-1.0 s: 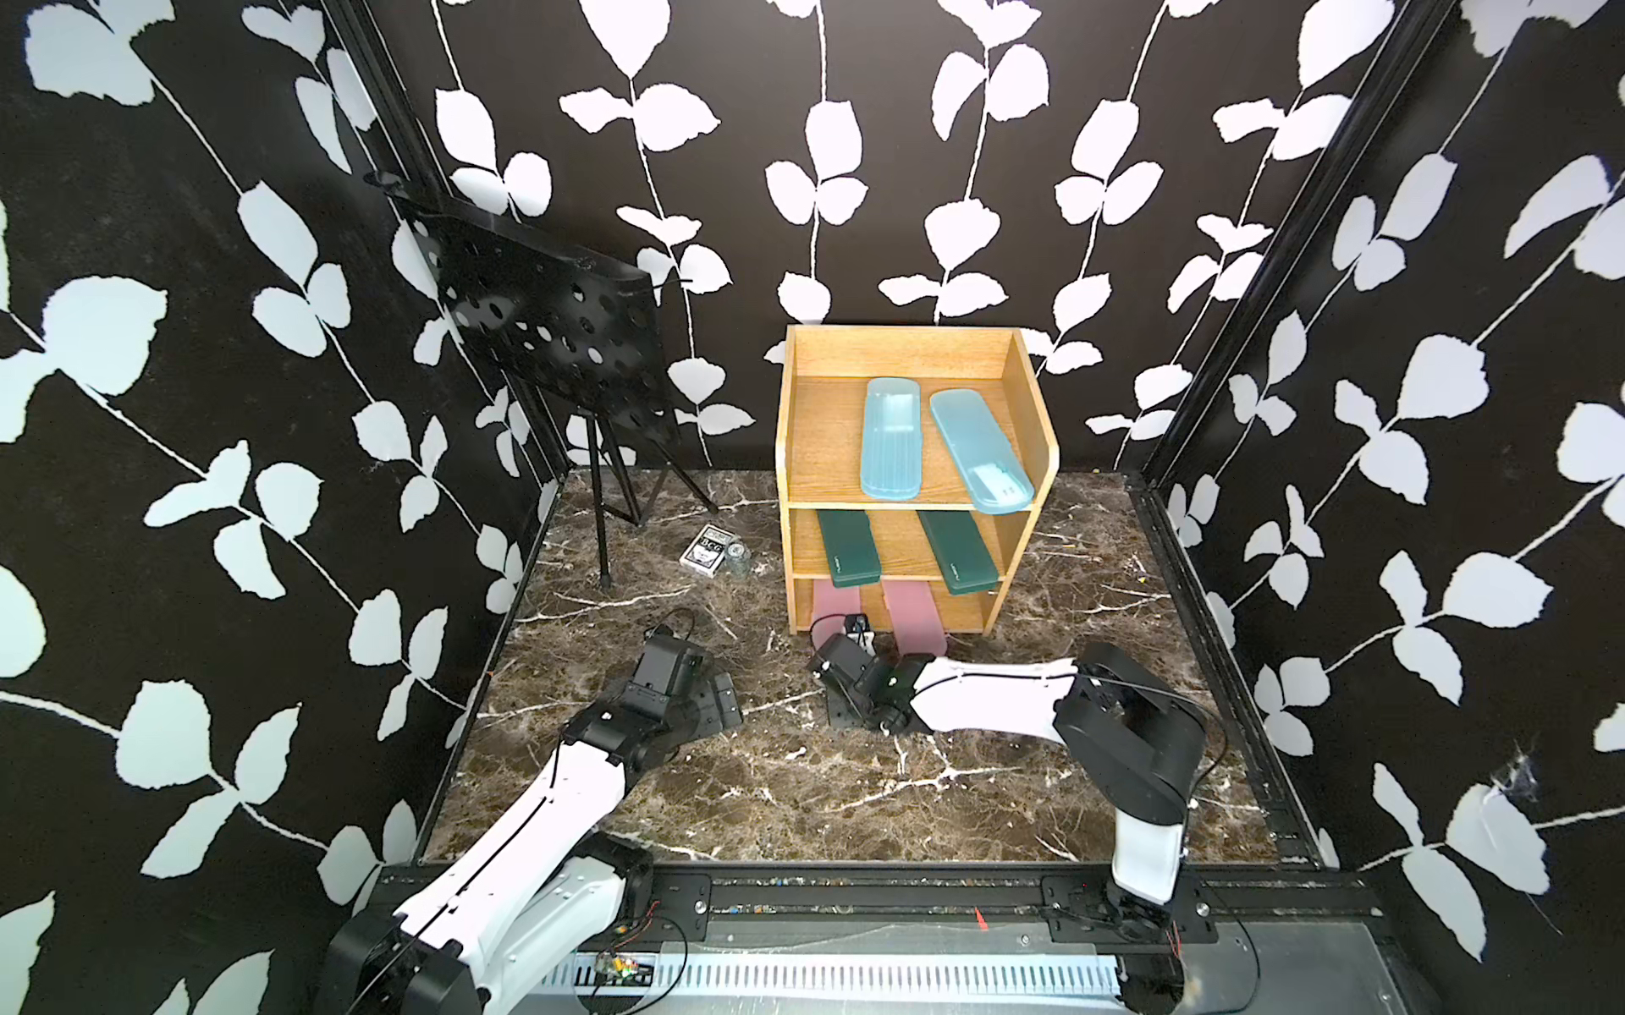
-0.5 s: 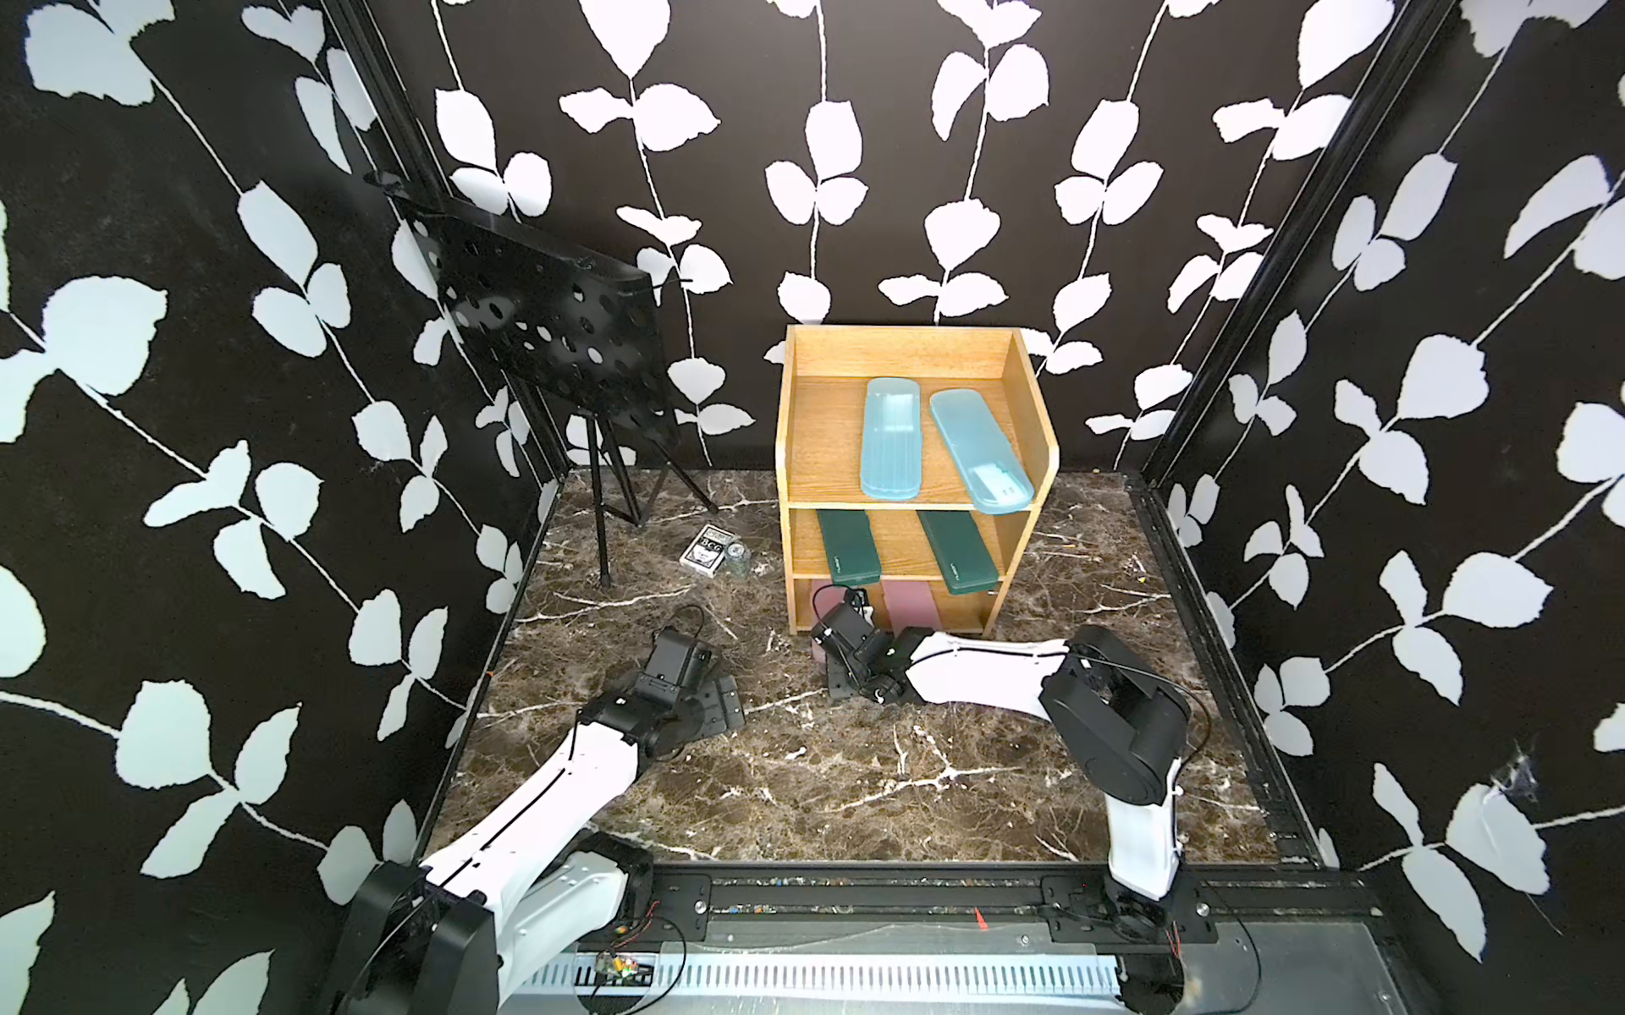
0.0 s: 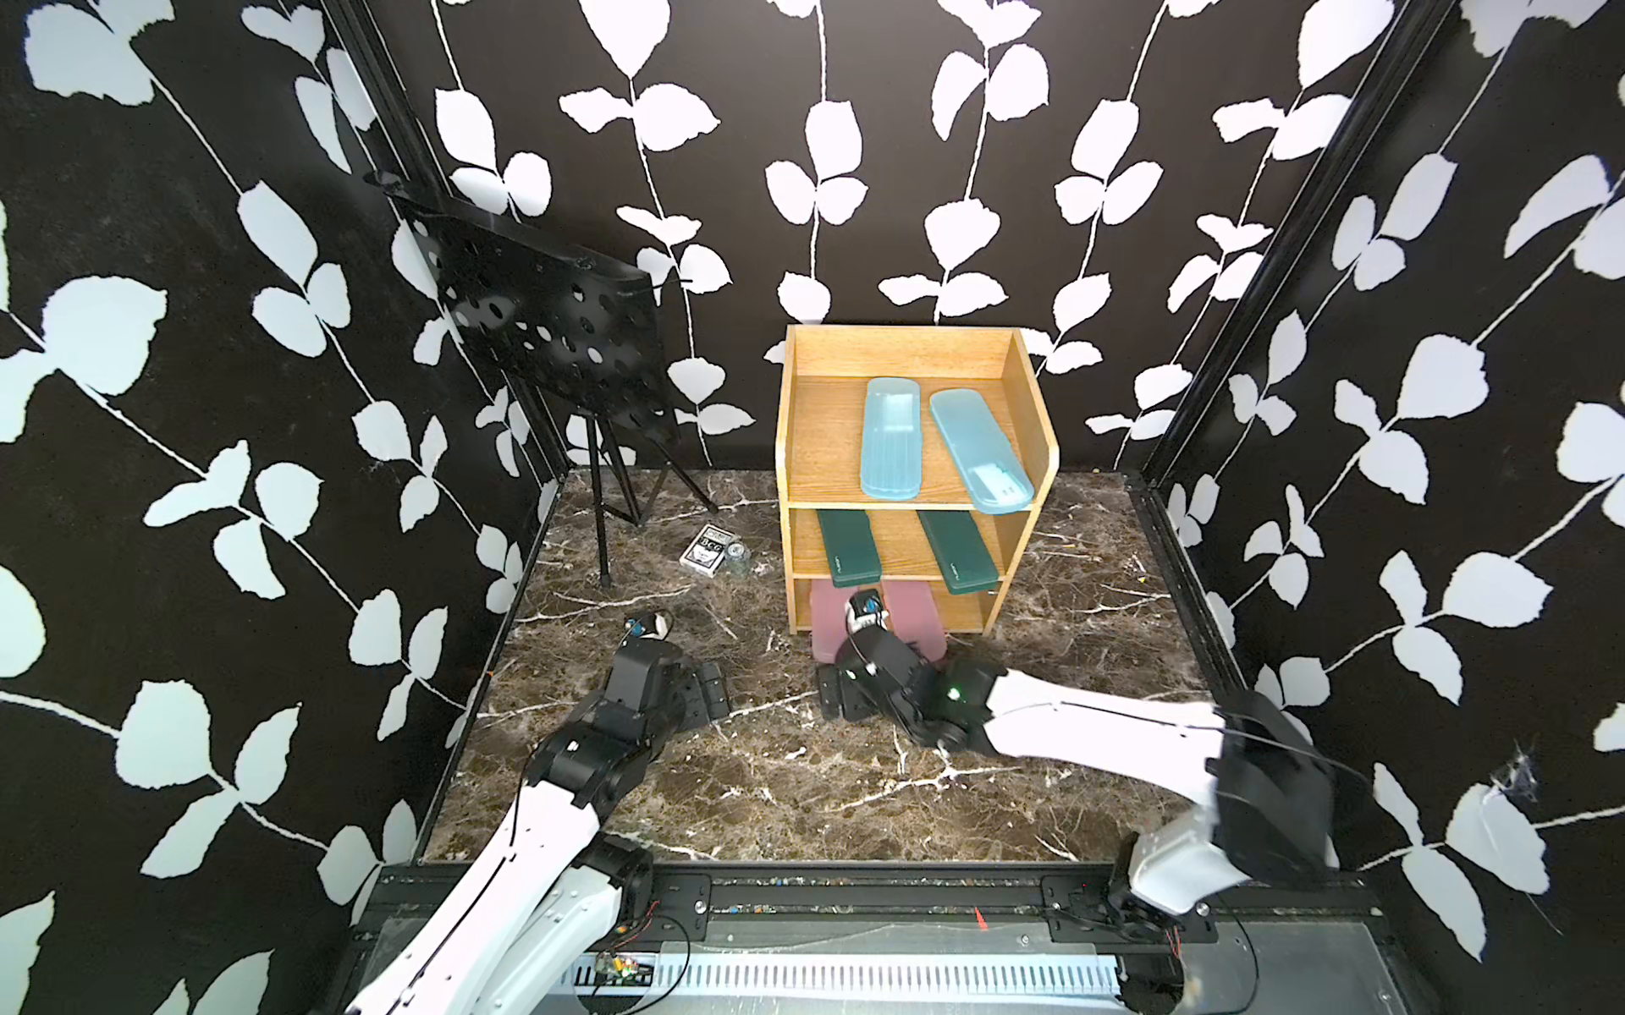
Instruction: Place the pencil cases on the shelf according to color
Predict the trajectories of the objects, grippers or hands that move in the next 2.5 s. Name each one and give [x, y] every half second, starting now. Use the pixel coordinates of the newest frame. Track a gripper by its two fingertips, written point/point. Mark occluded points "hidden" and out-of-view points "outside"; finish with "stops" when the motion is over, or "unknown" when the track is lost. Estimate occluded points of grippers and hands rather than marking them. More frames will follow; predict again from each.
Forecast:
robot's left gripper: [660, 694]/[722, 674] [617, 672]/[685, 655] [606, 634]/[673, 624] [633, 599]/[694, 598] [628, 604]/[689, 604] [622, 606]/[682, 603]
robot's right gripper: [820, 676]/[881, 661] [990, 643]/[1064, 637] [1059, 621]/[1129, 623] stops

